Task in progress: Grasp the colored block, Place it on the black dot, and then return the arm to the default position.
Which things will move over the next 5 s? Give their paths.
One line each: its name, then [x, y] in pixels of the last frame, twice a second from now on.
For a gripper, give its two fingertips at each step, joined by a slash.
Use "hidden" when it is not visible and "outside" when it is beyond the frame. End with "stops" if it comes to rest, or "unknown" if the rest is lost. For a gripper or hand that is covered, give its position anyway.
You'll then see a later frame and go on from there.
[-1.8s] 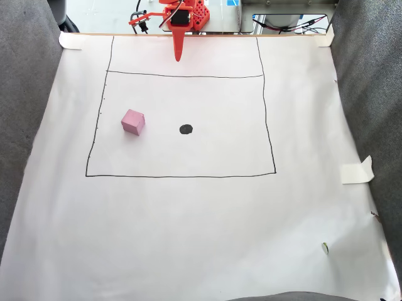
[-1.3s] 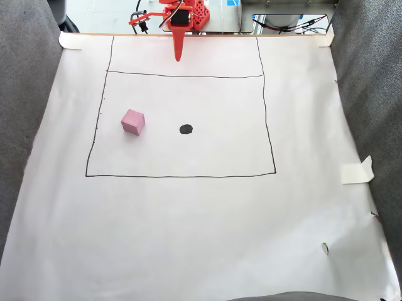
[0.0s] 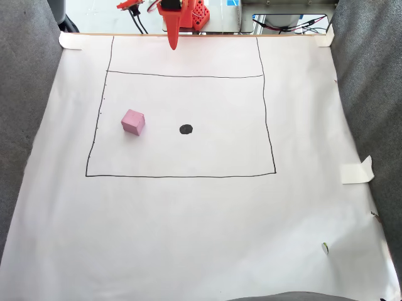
gripper: [174, 50]/[174, 50] [147, 62]/[147, 62] [138, 78]/[138, 78] [137, 94]/[137, 94] [133, 109]/[133, 109] [132, 111]/[132, 111] [135, 109]/[128, 116] [138, 109]/[126, 124] [139, 111]/[127, 126] [139, 112]/[130, 124] [138, 113]/[133, 118]

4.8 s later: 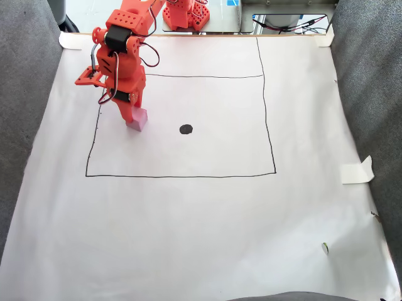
pink cube block: [136, 119] [143, 113] [160, 107] [179, 112] [186, 117] [185, 122] stops
gripper: [140, 113]/[134, 119] [137, 109]/[133, 114] [166, 97]/[163, 103] [183, 103]/[181, 109] [185, 112]/[183, 118] [185, 117]/[182, 122] [183, 116]/[181, 122] [183, 117]/[181, 123] [183, 118]/[181, 124] [183, 117]/[179, 129] [183, 112]/[176, 130]

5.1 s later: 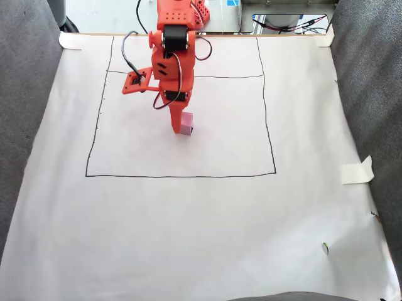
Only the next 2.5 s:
gripper: [182, 110]/[176, 128] [189, 76]/[186, 86] [185, 58]/[185, 58] [182, 63]/[182, 63] [183, 66]/[183, 66] [185, 63]/[185, 63]

